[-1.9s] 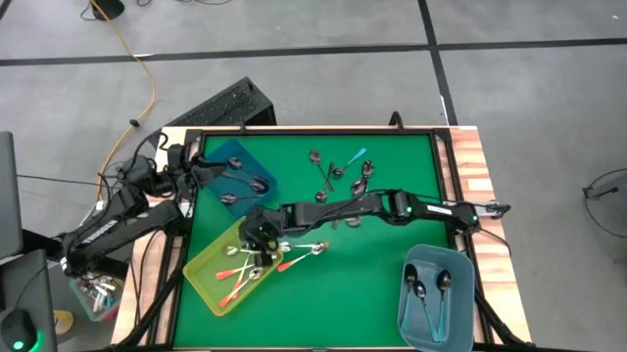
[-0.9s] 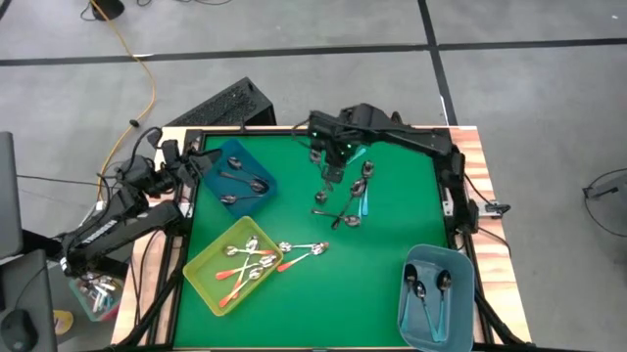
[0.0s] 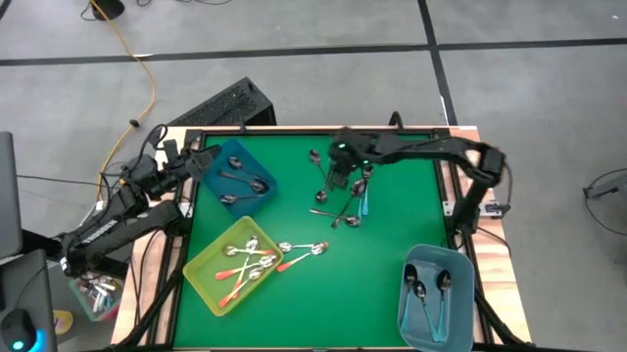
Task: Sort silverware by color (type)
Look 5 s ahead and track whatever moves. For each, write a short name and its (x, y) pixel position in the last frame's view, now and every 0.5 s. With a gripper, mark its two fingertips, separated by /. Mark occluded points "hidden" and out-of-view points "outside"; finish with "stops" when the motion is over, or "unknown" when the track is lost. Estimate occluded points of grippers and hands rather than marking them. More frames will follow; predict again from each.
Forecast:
robot's right gripper: (333, 169)/(335, 163) (334, 177)/(336, 171) (335, 179)/(339, 167) (338, 177)/(343, 166) (338, 173)/(342, 164) (338, 179)/(339, 178) (340, 178)/(341, 176) (353, 179)/(364, 172) (335, 178)/(343, 168) (350, 188)/(358, 178) (353, 193)/(360, 183)

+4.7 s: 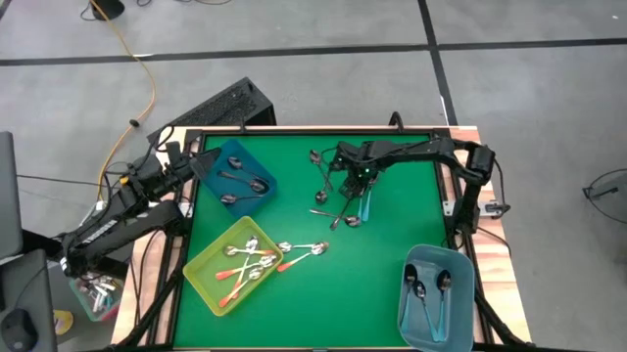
black spoon: (346, 206) (346, 209) (342, 214) (337, 192) (327, 174) (304, 162) (278, 141) (246, 132) (234, 140) (236, 150) (237, 160)
robot's right gripper: (350, 189)/(358, 179) (358, 196)/(364, 186) (362, 197)/(363, 194) (362, 193)/(363, 193) (356, 184)/(356, 184) (327, 183)/(327, 183) (301, 158)/(301, 158) (265, 156)/(266, 156) (255, 169)/(255, 169) (263, 170)/(263, 170) (264, 175)/(264, 175)

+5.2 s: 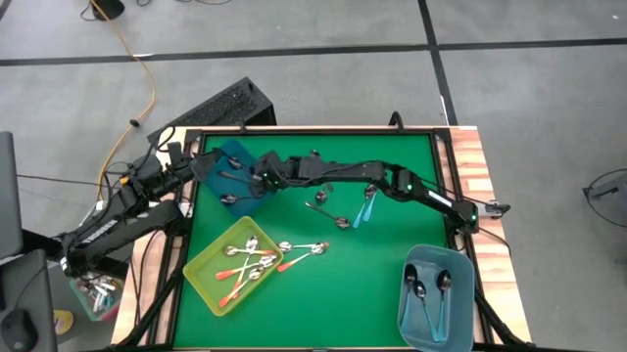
black spoon: (238, 164) (241, 172) (244, 181) (242, 189) stops
robot's right gripper: (264, 177)/(264, 177) (267, 184)/(267, 184) (265, 184)/(268, 182) (264, 173)/(269, 169) (284, 132)/(289, 128) (347, 132)/(352, 127) (376, 164)/(382, 159) (340, 220)/(345, 214) (315, 248)/(317, 241) (306, 245)/(308, 238) (303, 242)/(306, 236)

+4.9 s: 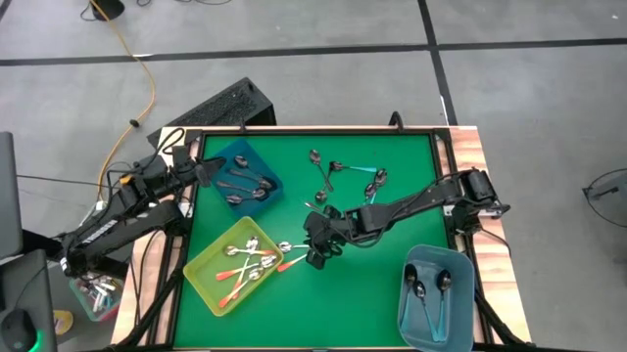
robot's right gripper: (304, 243)/(307, 236) (303, 238)/(306, 231) (314, 225)/(316, 218) (334, 218)/(336, 211) (339, 202)/(341, 196) (351, 199)/(353, 193) (353, 181)/(356, 175) (351, 176)/(358, 166) (348, 172)/(353, 162) (354, 174)/(359, 167) (357, 173)/(357, 173)

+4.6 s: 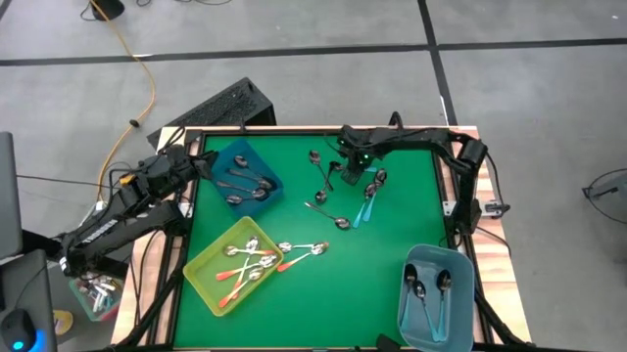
teal-handled spoon: (353, 167) (350, 166) (356, 162) (372, 168) (405, 226) (417, 284) (432, 296) stops
robot's right gripper: (355, 174)/(358, 169) (356, 173)/(356, 173) (350, 156)/(350, 156) (369, 168)/(369, 168) (405, 231)/(405, 231) (418, 289)/(418, 289) (448, 294)/(448, 294) (445, 298)/(445, 298) (437, 299)/(437, 299) (433, 301)/(433, 301) (433, 296)/(435, 295)

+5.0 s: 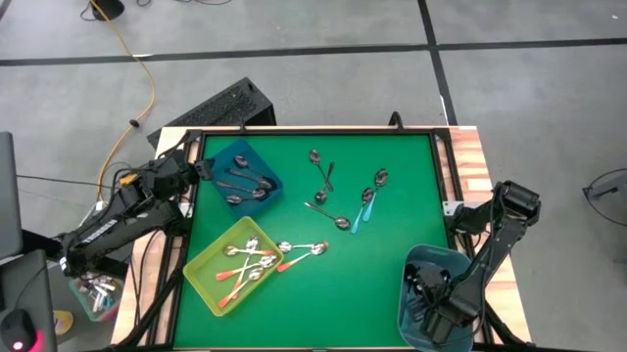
robot's left gripper: (210, 161)/(214, 160) (210, 161)/(214, 160) (217, 167)/(220, 166) (218, 184)/(221, 182) (217, 183)/(220, 181) (211, 177)/(215, 174) (211, 177)/(215, 174) (209, 175)/(213, 172) (206, 173)/(210, 171) (224, 170)/(226, 170) (225, 161)/(224, 164)
robot's right gripper: (433, 296)/(435, 295) (429, 295)/(435, 292) (412, 274)/(417, 269) (396, 206)/(400, 200) (373, 188)/(378, 182) (365, 184)/(368, 177) (369, 180)/(372, 173) (369, 170)/(372, 164) (355, 191)/(358, 185) (338, 219)/(339, 212) (345, 245)/(347, 237)

